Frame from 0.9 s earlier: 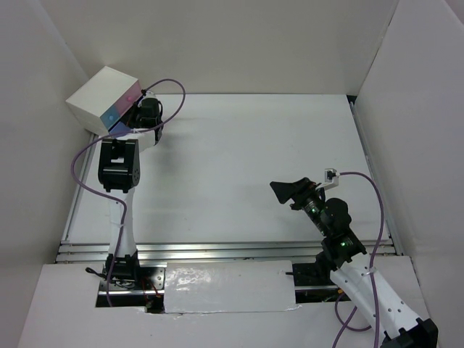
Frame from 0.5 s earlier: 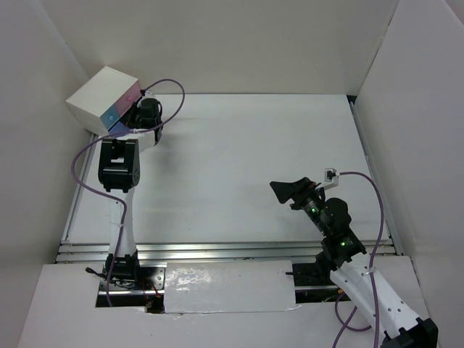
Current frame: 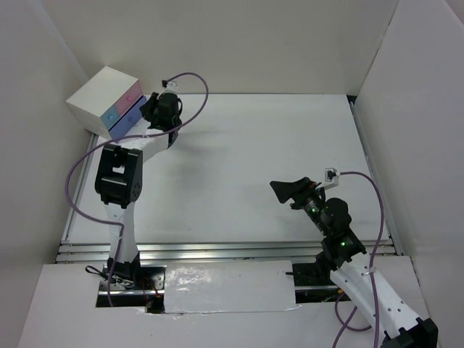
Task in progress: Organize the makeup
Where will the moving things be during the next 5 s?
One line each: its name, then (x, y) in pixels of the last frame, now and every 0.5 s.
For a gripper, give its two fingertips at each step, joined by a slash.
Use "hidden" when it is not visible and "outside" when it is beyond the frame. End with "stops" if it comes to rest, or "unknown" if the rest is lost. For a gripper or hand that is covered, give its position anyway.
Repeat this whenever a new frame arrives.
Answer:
robot's left gripper: (141, 107)/(142, 108) (88, 106)/(119, 97) (117, 173)/(145, 171) (158, 129)/(158, 129) (153, 126)/(153, 126) (134, 128)/(134, 128) (129, 125)/(129, 125) (179, 108)/(194, 119) (109, 155)/(138, 147) (90, 197)/(117, 190) (98, 187)/(128, 184)
robot's right gripper: (272, 182)/(285, 185) (284, 176)/(299, 180) (309, 173)/(323, 176) (292, 184)/(305, 187) (273, 197)/(282, 197) (270, 200)/(278, 198) (267, 201)/(274, 200) (266, 200)/(275, 201) (299, 167)/(320, 166) (323, 192)/(346, 190) (325, 195)/(350, 194)

